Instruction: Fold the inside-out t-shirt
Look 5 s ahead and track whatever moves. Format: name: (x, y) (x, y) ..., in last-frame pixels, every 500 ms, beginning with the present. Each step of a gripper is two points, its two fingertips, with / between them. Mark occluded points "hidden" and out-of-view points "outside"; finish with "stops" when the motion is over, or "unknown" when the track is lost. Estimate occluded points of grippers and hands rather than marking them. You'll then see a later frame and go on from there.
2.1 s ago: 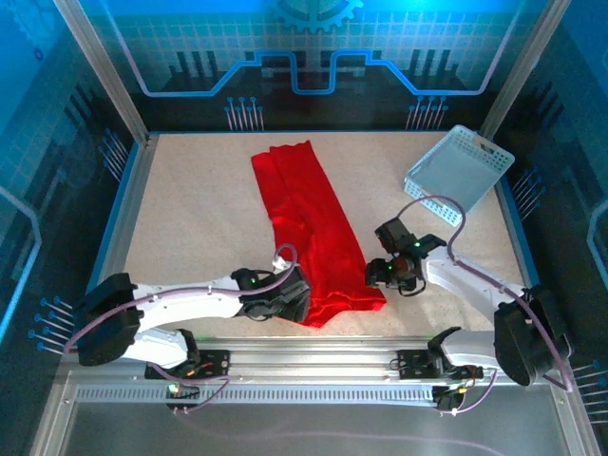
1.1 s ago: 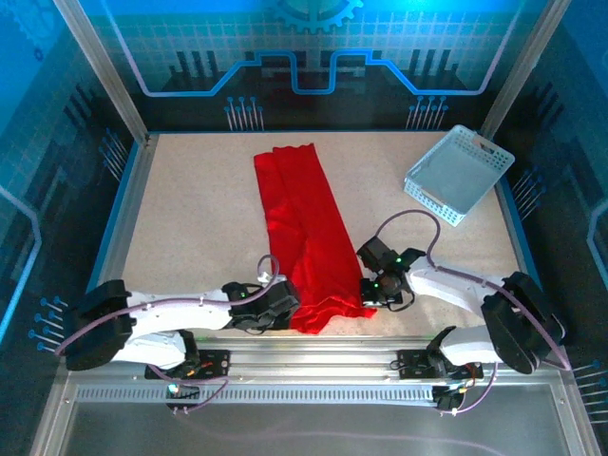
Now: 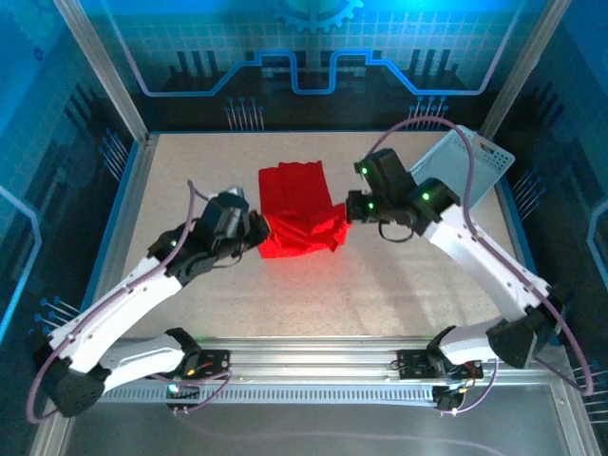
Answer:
red t-shirt: (300, 211) (301, 205) (300, 202) (297, 201) stops
robot's left gripper: (264, 227)/(265, 226) (263, 186)/(265, 185) (262, 176)/(263, 175) (243, 177)/(257, 162) (268, 190)/(282, 183) (278, 192)/(289, 187) (265, 169)/(274, 163) (241, 173)/(253, 166) (267, 157)/(289, 155) (262, 167)/(271, 166) (255, 165)/(256, 165)
robot's right gripper: (351, 208)/(352, 208) (337, 166)/(337, 166) (326, 152)/(327, 152) (313, 150)/(329, 150) (322, 179)/(335, 176) (314, 187)/(326, 184) (305, 167)/(317, 165) (318, 150)/(331, 150) (324, 158)/(339, 157) (322, 164)/(330, 164) (323, 156)/(323, 156)

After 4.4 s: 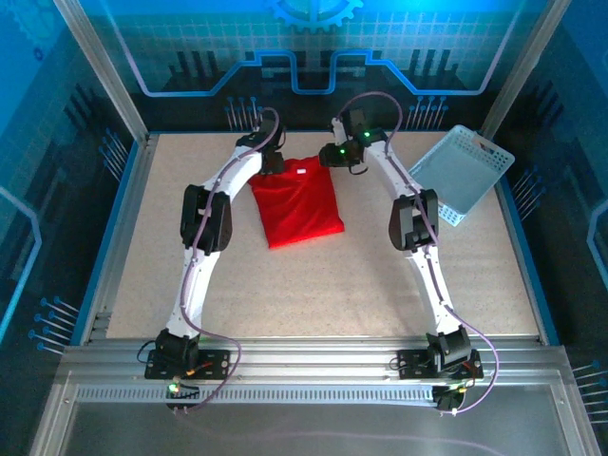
red t-shirt: (296, 201) (295, 199) (291, 199) (288, 199) (293, 208) (299, 220) (306, 232) (305, 237) (303, 239) (300, 241) (294, 236)
robot's left gripper: (261, 169)/(274, 168) (259, 162)/(259, 162) (238, 166)/(252, 162) (233, 183)/(257, 175) (229, 179)/(252, 170) (247, 215)/(273, 209) (265, 255)/(291, 249) (264, 262)/(290, 257) (260, 266)/(286, 260) (256, 269)/(283, 263) (257, 271)/(284, 264)
robot's right gripper: (322, 161)/(333, 161) (324, 160)/(325, 160) (315, 153)/(320, 153) (305, 196)/(315, 194) (313, 216)/(325, 214) (321, 252)/(334, 248) (331, 212)/(343, 211) (334, 191)/(344, 192) (308, 202)/(326, 192) (313, 208)/(327, 198) (312, 191)/(330, 181)

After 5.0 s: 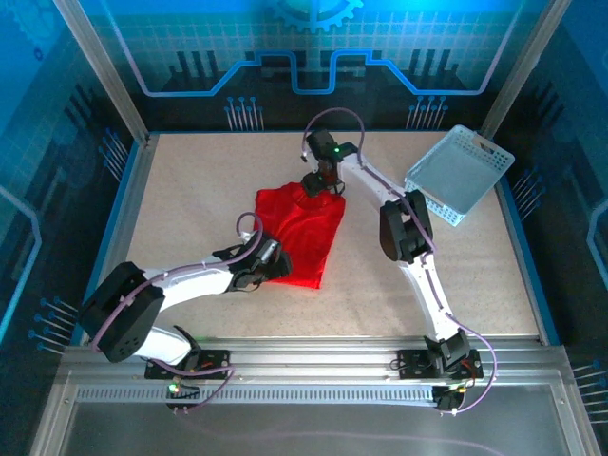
red t-shirt: (294, 236) (292, 239) (291, 239) (291, 239) (290, 239) (287, 238) (286, 238) (287, 240) (287, 226) (288, 202) (289, 179)
robot's left gripper: (257, 271)/(284, 265) (257, 269)/(285, 262) (239, 221)/(268, 209) (247, 200)/(272, 191) (254, 203)/(273, 197) (255, 204)/(269, 198) (257, 204)/(263, 201) (263, 207)/(265, 206) (257, 190)/(258, 189) (252, 151)/(254, 150) (259, 154)/(259, 154)
robot's right gripper: (311, 191)/(330, 181) (303, 198)/(324, 187) (325, 191)/(350, 185) (331, 205)/(354, 207) (317, 211)/(337, 213) (312, 210)/(329, 211) (313, 210)/(319, 210) (312, 212)/(313, 212) (319, 197)/(321, 197) (320, 156)/(321, 156) (318, 165)/(319, 164)

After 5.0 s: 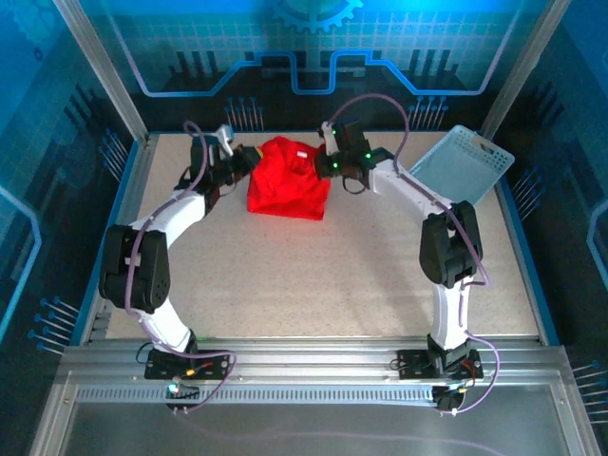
red t-shirt: (289, 179) (291, 195) (294, 211) (299, 219) (303, 193) (304, 191) (305, 228) (304, 241) (303, 239) (302, 236) (299, 233)
robot's left gripper: (258, 153)/(259, 152) (249, 197)/(250, 196) (245, 211)/(247, 210) (248, 206)/(249, 206) (267, 136)/(268, 136) (271, 216)/(272, 215) (264, 239)/(265, 239) (271, 219)/(272, 219) (256, 222)/(264, 219) (252, 210)/(277, 202) (263, 232)/(280, 224)
robot's right gripper: (317, 163)/(319, 163) (316, 202)/(317, 202) (319, 210)/(320, 209) (333, 205)/(334, 204) (328, 141)/(329, 141) (324, 216)/(325, 216) (338, 248)/(339, 247) (333, 221)/(334, 221) (331, 220)/(345, 216) (325, 210)/(344, 205) (315, 234)/(333, 231)

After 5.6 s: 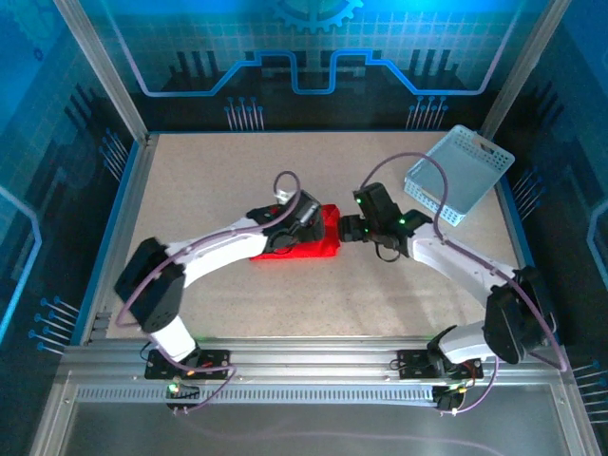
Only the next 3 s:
red t-shirt: (295, 231) (277, 217) (235, 181) (219, 172) stops
robot's left gripper: (283, 230)/(314, 226) (259, 229)/(288, 228) (219, 185)/(248, 186) (202, 188)/(234, 191) (200, 210)/(232, 212) stops
robot's right gripper: (344, 227)/(370, 224) (371, 228)/(400, 228) (390, 225)/(421, 228) (398, 223)/(434, 225) (398, 220)/(431, 218) (391, 213)/(422, 208) (391, 213)/(422, 208)

